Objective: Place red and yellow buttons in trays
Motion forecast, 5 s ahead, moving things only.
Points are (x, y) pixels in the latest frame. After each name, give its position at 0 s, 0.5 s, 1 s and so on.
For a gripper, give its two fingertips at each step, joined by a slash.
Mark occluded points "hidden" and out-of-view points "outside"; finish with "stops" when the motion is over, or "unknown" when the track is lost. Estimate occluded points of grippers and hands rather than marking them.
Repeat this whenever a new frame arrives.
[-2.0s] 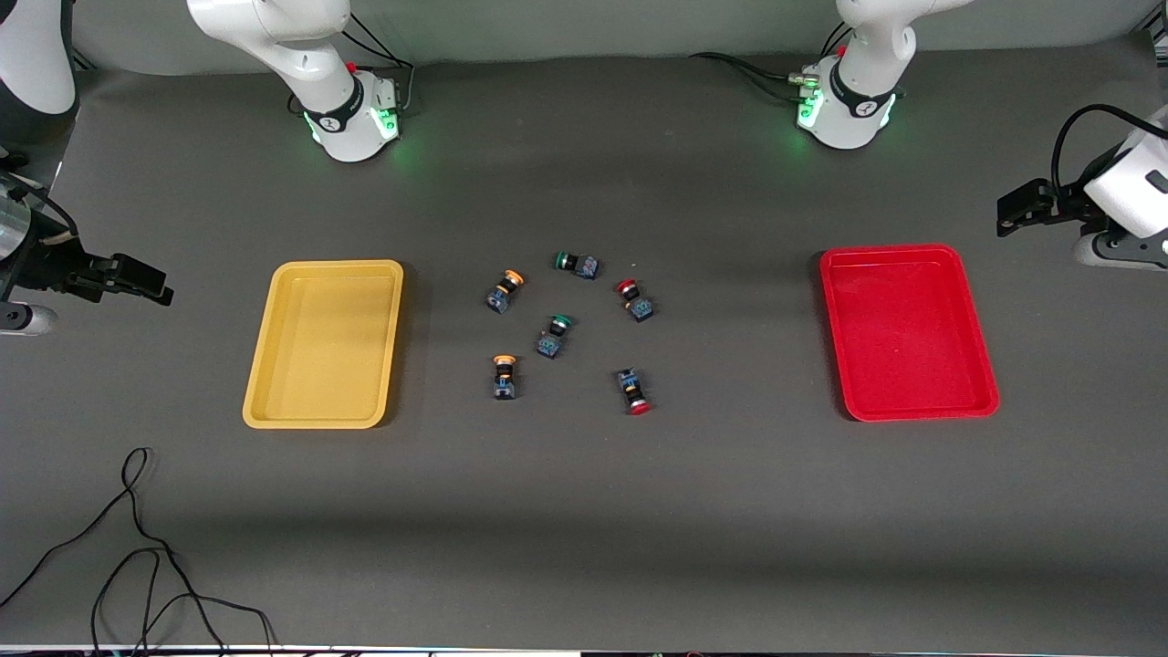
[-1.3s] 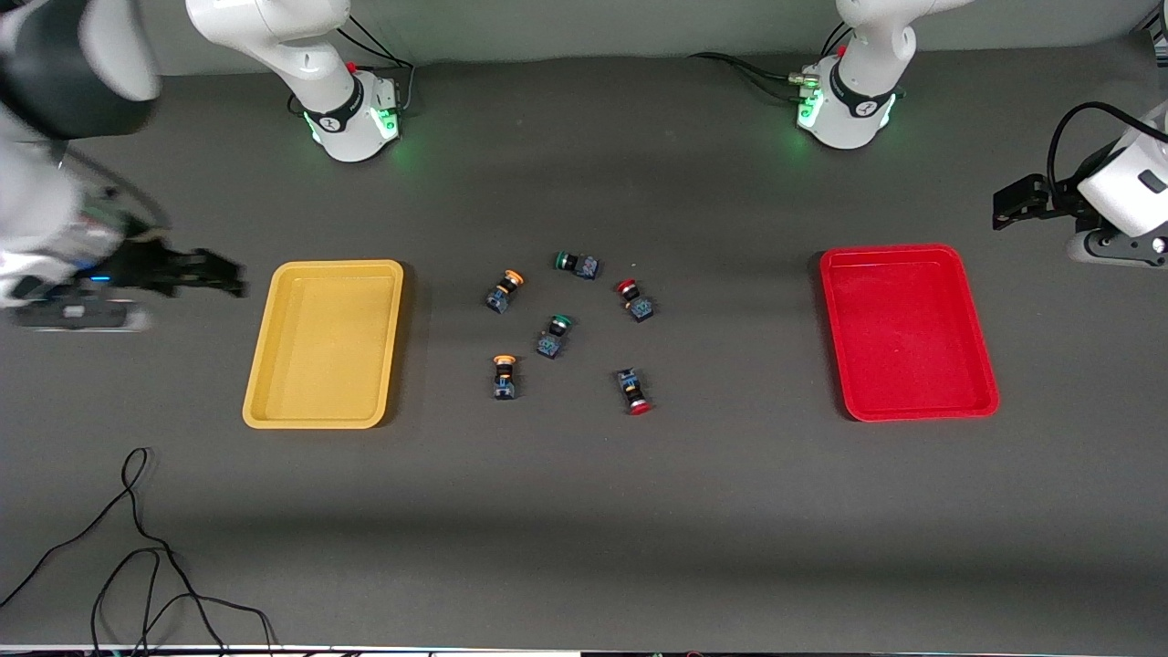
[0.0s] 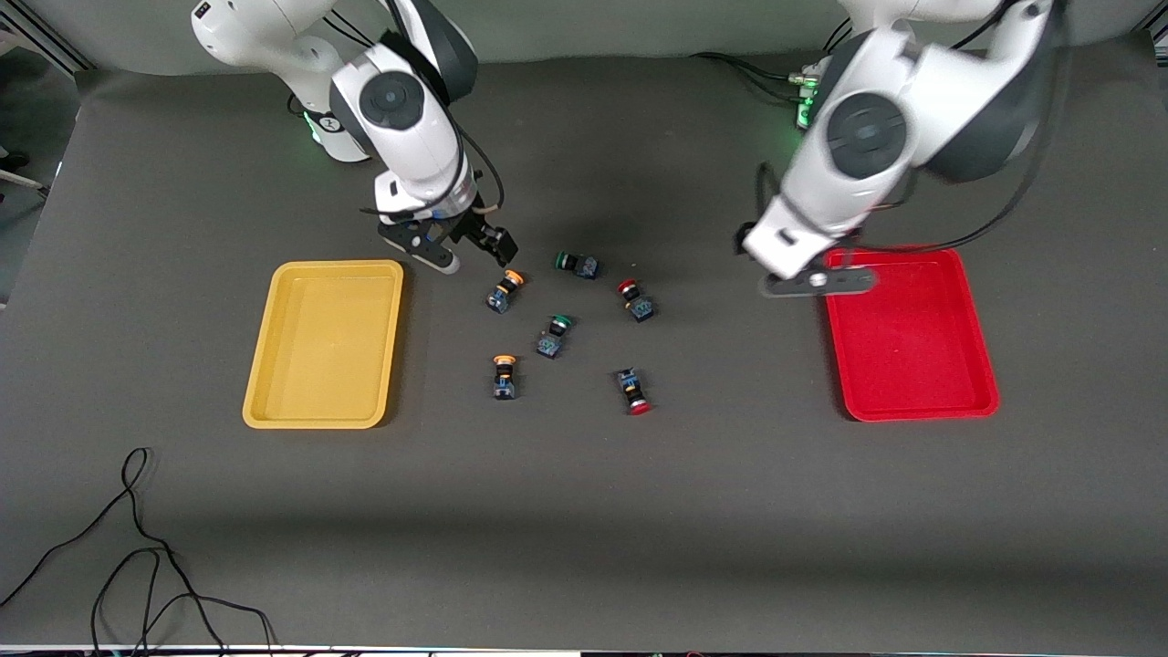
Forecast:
yellow-capped push button: (504, 290) (504, 290) (504, 290) (490, 288) (456, 286) (346, 313) (268, 335) (288, 339) (303, 341) stops
red-capped push button: (635, 299) hidden hidden hidden hidden hidden hidden hidden (863, 299) (863, 299) hidden
robot's left gripper: (758, 255)/(820, 251) (678, 295)/(730, 283) (636, 310)/(679, 288) (620, 313)/(658, 291) (625, 306)/(642, 296) (670, 305)/(690, 295) (799, 309)/(822, 302) (852, 302)/(874, 297) (849, 294)/(880, 286) (847, 302)/(897, 291) (766, 330)/(821, 320)
robot's right gripper: (459, 240)/(502, 263) (473, 275)/(510, 298) (481, 285)/(513, 304) (492, 296)/(505, 304) (441, 288)/(457, 297) (288, 332)/(307, 335) (267, 340)/(284, 341) (288, 343)/(304, 343) (269, 355)/(314, 354) (334, 346)/(386, 352) (453, 341)/(503, 355)

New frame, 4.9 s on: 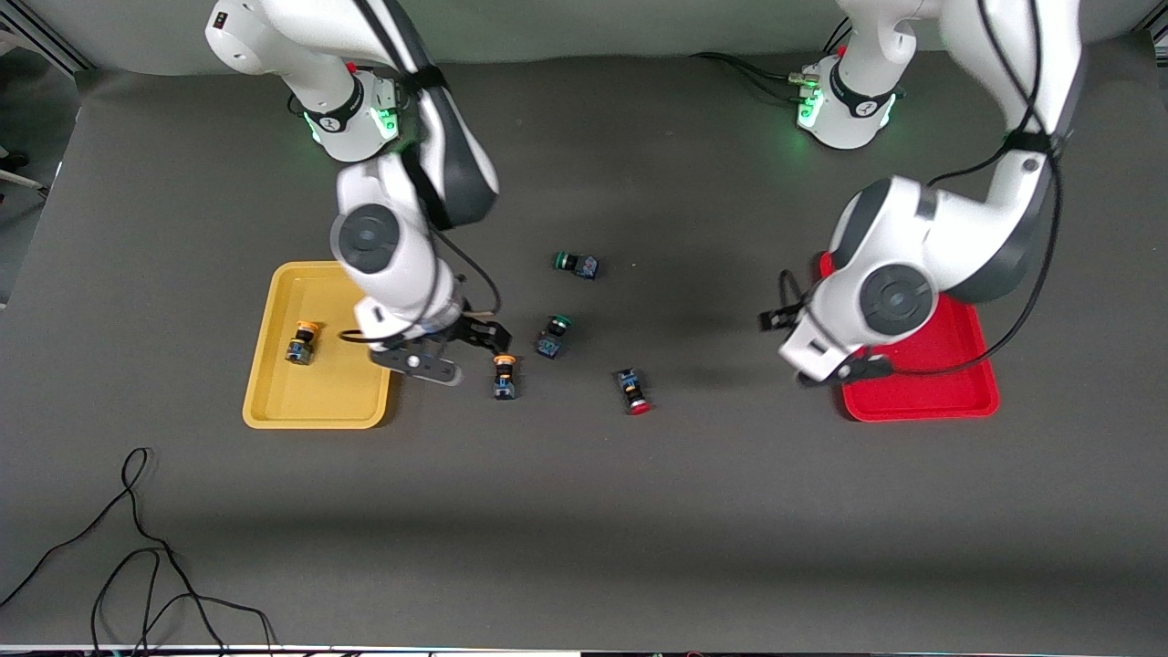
yellow-capped push button: (504, 376) (503, 376) (484, 372) (464, 367) (438, 362) (333, 359) (342, 354) (355, 352) (362, 352) stops
red-capped push button: (633, 391) (633, 391) hidden hidden hidden (807, 361) (927, 354) (953, 353) stops
robot's left gripper: (781, 319)/(837, 310) (674, 380)/(720, 358) (623, 408)/(661, 379) (626, 402)/(650, 385) (658, 394)/(672, 384) (780, 367)/(797, 360) (936, 353)/(956, 351) (960, 354)/(979, 353) (946, 345)/(993, 342) (968, 291)/(1034, 282) (986, 251)/(1059, 248)
robot's right gripper: (442, 336)/(493, 349) (473, 371)/(519, 386) (482, 382)/(525, 395) (485, 392)/(501, 397) (429, 378)/(446, 381) (314, 376)/(332, 374) (337, 367)/(353, 365) (330, 367)/(367, 363) (275, 370)/(326, 367) (227, 344)/(288, 343) (133, 323)/(200, 326)

